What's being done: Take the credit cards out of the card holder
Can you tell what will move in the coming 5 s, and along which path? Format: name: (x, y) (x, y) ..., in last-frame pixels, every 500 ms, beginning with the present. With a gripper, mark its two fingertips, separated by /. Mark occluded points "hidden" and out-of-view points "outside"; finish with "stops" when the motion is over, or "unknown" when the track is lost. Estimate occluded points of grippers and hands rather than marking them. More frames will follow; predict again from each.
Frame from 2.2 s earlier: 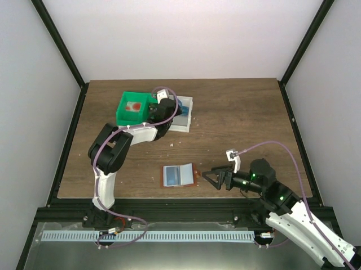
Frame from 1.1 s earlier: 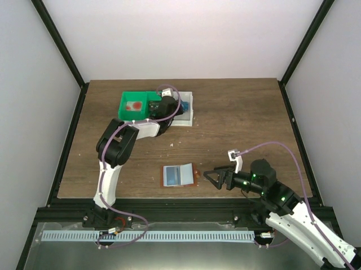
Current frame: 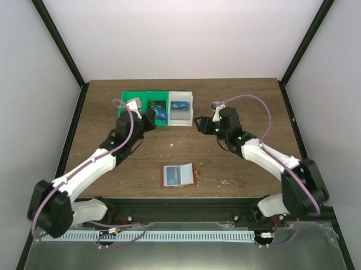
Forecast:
green and white compartment tray: (156, 109) (156, 109) (156, 109) (157, 115) (155, 122) stops
blue credit card: (161, 113) (152, 143) (152, 149) (151, 149) (150, 149) (159, 134) (170, 121) (178, 116) (180, 117) stops
robot's left gripper: (154, 111)/(154, 111) (145, 143)/(145, 143) (144, 146)/(144, 146) (143, 147)/(143, 147) (143, 146)/(143, 146) (152, 131)/(152, 131) (163, 117)/(163, 117) (172, 111)/(172, 111) (174, 113)/(174, 113) (176, 113)/(176, 113) (177, 113)/(178, 113)
robot's right gripper: (195, 119)/(205, 120) (189, 108)/(197, 110) (187, 109)/(193, 110) (190, 113)/(194, 114) (188, 125)/(193, 127) (188, 131)/(196, 137) (192, 128)/(207, 134) (202, 127)/(217, 131) (209, 124)/(224, 127) (214, 122)/(229, 124) (216, 123)/(232, 124)

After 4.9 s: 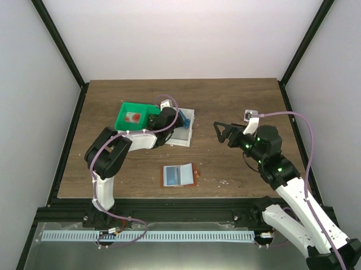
robot's left gripper: (177, 113)/(178, 113) (176, 113)/(180, 111) (176, 105)/(183, 103) (171, 106)/(180, 106) (165, 149)/(171, 150) (162, 170)/(167, 169) (161, 173)/(166, 171) (161, 174)/(166, 172) (163, 172)/(167, 170) (167, 176)/(171, 174) (168, 175)/(172, 172)
robot's right gripper: (215, 123)/(231, 124) (216, 123)/(232, 124) (214, 124)/(230, 125) (208, 136)/(221, 137) (203, 156)/(209, 158) (191, 171)/(196, 172) (179, 175)/(183, 175) (177, 178)/(181, 178) (180, 179)/(180, 179) stops

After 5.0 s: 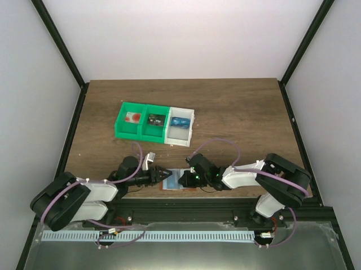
blue credit card: (173, 179) (173, 179) (173, 179) (174, 179) (178, 179) (184, 179) stops
robot's left gripper: (168, 175)/(172, 172) (166, 175)/(170, 173) (167, 177)/(172, 174) (170, 176)/(174, 173) (175, 176)/(179, 172) (181, 174)/(185, 171) (179, 174)/(183, 172) (177, 176)/(181, 174) stops
robot's right gripper: (179, 182)/(179, 182) (179, 182)/(179, 182) (179, 182)/(179, 182) (178, 181)/(181, 182) (180, 176)/(189, 177) (190, 169)/(201, 171) (190, 172)/(197, 173) (186, 178)/(191, 178) stops

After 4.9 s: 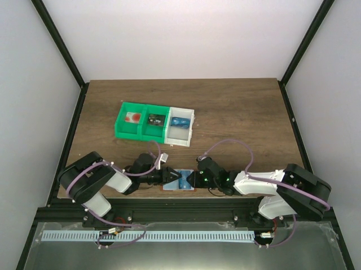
blue credit card: (184, 179) (184, 179) (185, 180) (185, 180) (185, 180) (184, 180) (181, 178) (178, 177) (174, 172) (172, 174) (176, 181)
robot's left gripper: (178, 177)/(181, 175) (179, 177)/(181, 176) (180, 178)/(182, 177) (180, 178)/(182, 178) (181, 178)/(182, 178) (181, 179)/(181, 179) (179, 179)/(179, 179) (175, 176)/(175, 176) (170, 173)/(170, 173) (168, 175)/(168, 175) (171, 181)/(171, 181)
robot's right gripper: (187, 179)/(191, 180) (187, 179)/(191, 180) (188, 180)/(191, 180) (188, 180)/(191, 180) (187, 180)/(190, 180) (187, 180)/(190, 180) (187, 180)/(190, 180) (188, 180)/(190, 180) (188, 180)/(191, 180) (189, 173)/(194, 172) (189, 173)/(194, 170)

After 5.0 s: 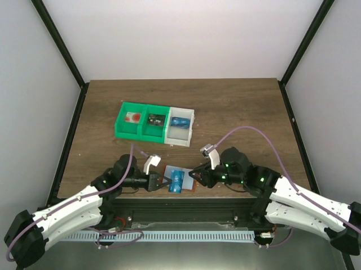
blue credit card: (177, 182) (179, 190) (180, 194) (179, 195) (181, 191) (185, 166) (187, 139) (183, 126) (179, 119) stops
robot's left gripper: (172, 182)/(172, 182) (175, 189)/(175, 189) (174, 193)/(174, 193) (174, 193)/(174, 193) (173, 186)/(176, 189) (161, 151)/(174, 154) (156, 158)/(171, 160) (156, 162)/(170, 165) (155, 164)/(169, 166) stops
robot's right gripper: (189, 174)/(193, 170) (189, 177)/(193, 174) (183, 183)/(185, 181) (182, 184)/(183, 183) (185, 184)/(185, 184) (188, 160)/(188, 160) (195, 136)/(195, 136) (189, 119)/(189, 119) (185, 117)/(185, 117) (186, 118)/(186, 118) (183, 115)/(183, 115)

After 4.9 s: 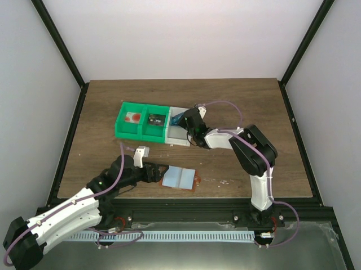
robot's left gripper: (155, 165)/(168, 167) (155, 166)/(168, 168) (155, 168)/(169, 169) (158, 174)/(172, 175) (163, 176)/(176, 177) (166, 179)/(178, 179) (170, 177)/(178, 177) (174, 179)/(177, 179) (175, 178)/(179, 178) (164, 168)/(174, 168) (151, 142)/(166, 144)
robot's right gripper: (184, 116)/(184, 116) (180, 112)/(183, 114) (179, 108)/(186, 112) (180, 107)/(190, 110) (189, 152)/(199, 154) (193, 175)/(200, 176) (196, 177)/(199, 177) (196, 176)/(199, 177) (196, 176)/(200, 177) (198, 171)/(205, 173) (197, 148)/(214, 151)

